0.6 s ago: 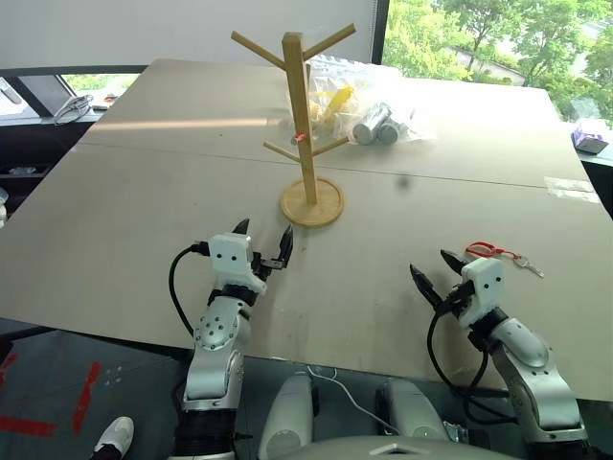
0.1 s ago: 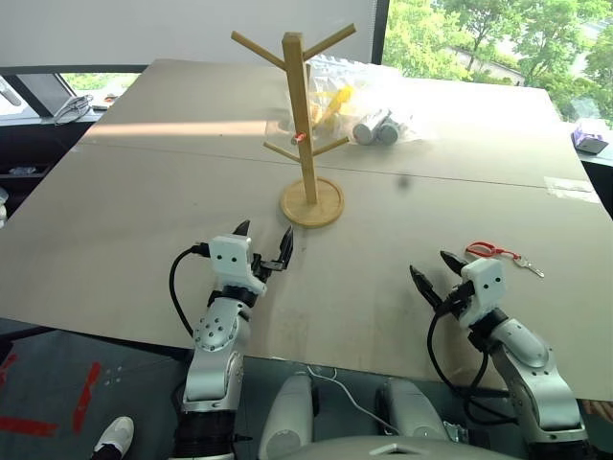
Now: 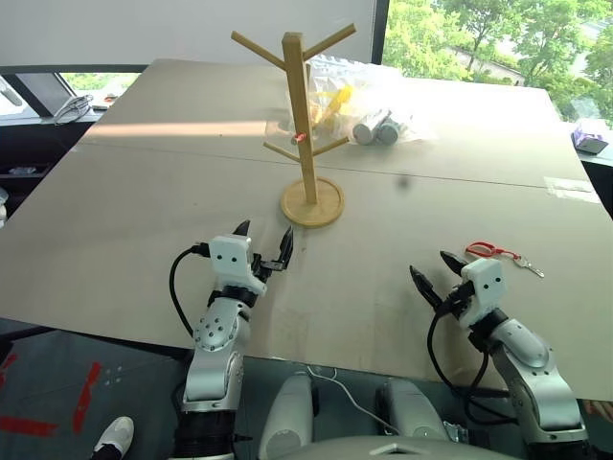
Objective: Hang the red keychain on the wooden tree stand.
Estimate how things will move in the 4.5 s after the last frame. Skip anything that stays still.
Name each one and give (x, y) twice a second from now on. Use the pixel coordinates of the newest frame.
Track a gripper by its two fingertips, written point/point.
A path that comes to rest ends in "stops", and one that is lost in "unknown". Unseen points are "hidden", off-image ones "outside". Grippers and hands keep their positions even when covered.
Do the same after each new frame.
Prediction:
red keychain with key: (501, 256) (501, 256) (501, 256) (501, 256) (501, 256) (494, 246) (450, 196) (385, 150) (350, 155) (316, 159)
left gripper: (249, 219)/(291, 226) (290, 225)/(324, 246) (332, 231)/(357, 266) (365, 237)/(383, 283) (363, 244)/(380, 292) (363, 247)/(380, 296) (338, 228)/(365, 265) (300, 209)/(340, 230) (295, 208)/(336, 226) (289, 207)/(332, 223)
right gripper: (410, 265)/(440, 251) (440, 263)/(462, 244) (469, 260)/(484, 236) (493, 258)/(501, 232) (492, 261)/(498, 242) (492, 246)/(494, 242) (452, 199)/(455, 194) (388, 158)/(392, 152) (358, 161)/(361, 155) (327, 163)/(331, 157)

